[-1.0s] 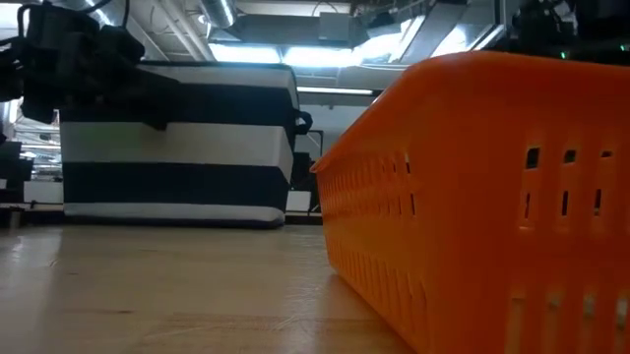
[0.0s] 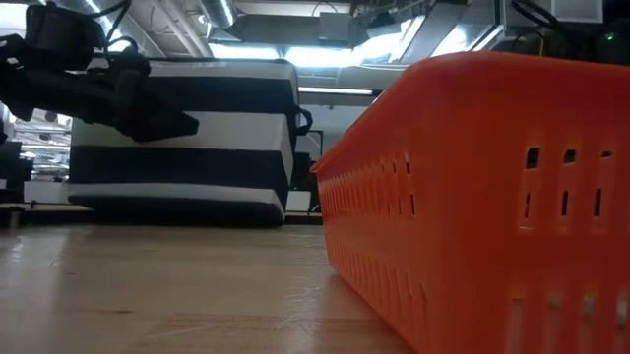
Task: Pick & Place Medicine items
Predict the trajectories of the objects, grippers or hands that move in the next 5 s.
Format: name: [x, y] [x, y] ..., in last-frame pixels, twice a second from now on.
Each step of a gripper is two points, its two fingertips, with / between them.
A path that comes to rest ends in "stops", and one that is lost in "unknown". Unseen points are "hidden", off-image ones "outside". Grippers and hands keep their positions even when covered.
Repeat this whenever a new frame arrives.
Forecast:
left gripper: [198, 128]/[196, 120] [191, 120]/[186, 107] [182, 120]/[178, 104] [184, 126]/[179, 114] [182, 131]/[177, 121] [172, 85]/[165, 66] [163, 36]/[153, 9] stops
right gripper: [468, 128]/[477, 113] [468, 128]/[477, 113] [468, 127]/[478, 112] [470, 124]/[479, 109] [470, 122]/[479, 107] [468, 98]/[481, 81] [467, 75]/[482, 55] stops

